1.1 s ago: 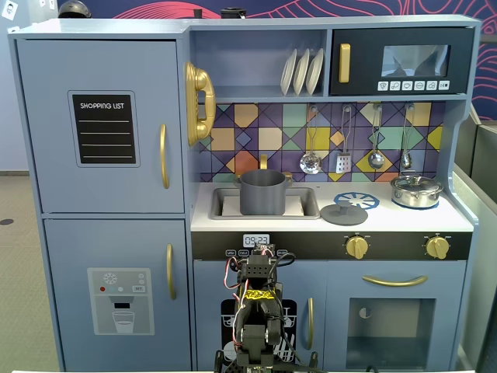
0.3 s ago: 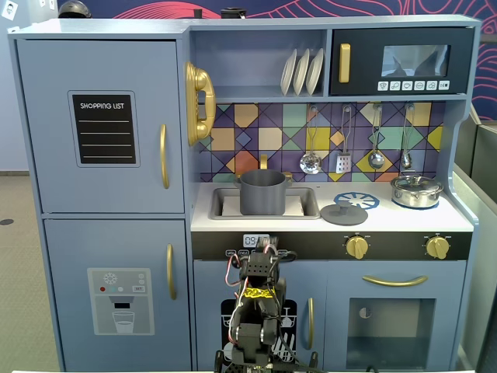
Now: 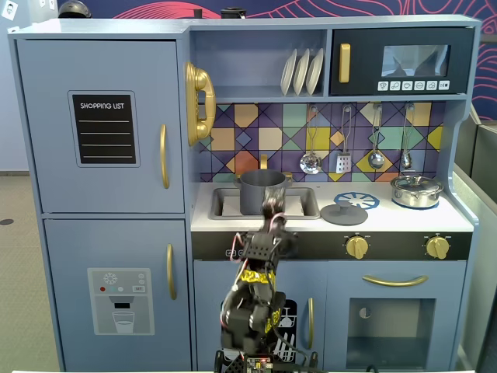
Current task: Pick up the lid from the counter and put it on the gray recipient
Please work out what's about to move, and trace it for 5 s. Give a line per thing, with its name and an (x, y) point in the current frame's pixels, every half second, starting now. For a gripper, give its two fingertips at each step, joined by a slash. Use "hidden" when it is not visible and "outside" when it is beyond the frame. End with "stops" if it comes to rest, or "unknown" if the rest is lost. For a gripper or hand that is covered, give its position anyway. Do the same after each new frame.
gray round lid: (344, 214) (344, 214) (344, 214) (344, 214) (346, 214) (349, 200) (334, 176) (300, 174) (266, 171) stops
black robot gripper: (282, 246)/(291, 246) (319, 216)/(333, 217) (334, 209)/(349, 210) (342, 206)/(356, 209) (347, 205)/(358, 208) (347, 190)/(355, 193) (329, 166)/(338, 169) (296, 164)/(304, 165) (262, 162)/(270, 162) stops

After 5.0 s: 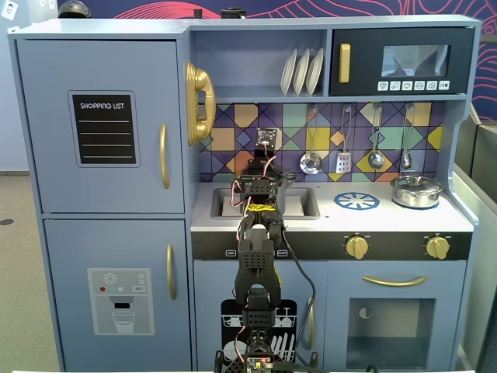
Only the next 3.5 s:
black robot gripper: (262, 166)/(269, 166) (261, 166)/(270, 166) (257, 166)/(272, 166) (255, 163)/(271, 163) (252, 175)/(266, 175) (259, 244)/(268, 244) (260, 282)/(266, 282) (259, 286)/(264, 286)

